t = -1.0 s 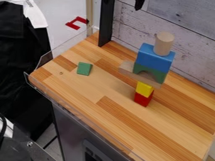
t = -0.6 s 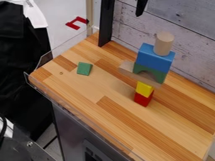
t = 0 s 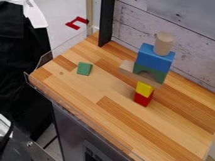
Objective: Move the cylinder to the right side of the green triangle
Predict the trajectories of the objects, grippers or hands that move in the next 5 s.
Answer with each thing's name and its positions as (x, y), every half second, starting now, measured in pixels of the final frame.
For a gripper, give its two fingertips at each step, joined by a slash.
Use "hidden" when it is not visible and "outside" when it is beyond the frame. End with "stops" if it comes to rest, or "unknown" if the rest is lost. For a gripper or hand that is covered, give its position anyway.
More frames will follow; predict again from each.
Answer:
wooden cylinder: (164, 44) (164, 44) (164, 44) (164, 44) (164, 44) (164, 44) (163, 43) (157, 28) (134, 13) (113, 27) (106, 48)
black robot gripper: outside (146, 2)/(180, 9) (147, 13)/(182, 21) (148, 23)/(182, 31) (147, 32)/(182, 40) (147, 40)/(181, 48) (149, 45)/(175, 51) (144, 31)/(167, 36) (123, 17)/(144, 20) (103, 31)/(122, 33) (97, 51)/(114, 54)

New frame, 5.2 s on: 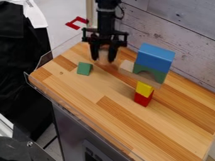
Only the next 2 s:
wooden cylinder: (103, 56) (106, 64) (106, 67) stops
black robot gripper: (95, 60)/(111, 62) (97, 67)/(113, 69) (95, 71)/(115, 73) (95, 39)/(119, 43) (94, 8)/(124, 13)

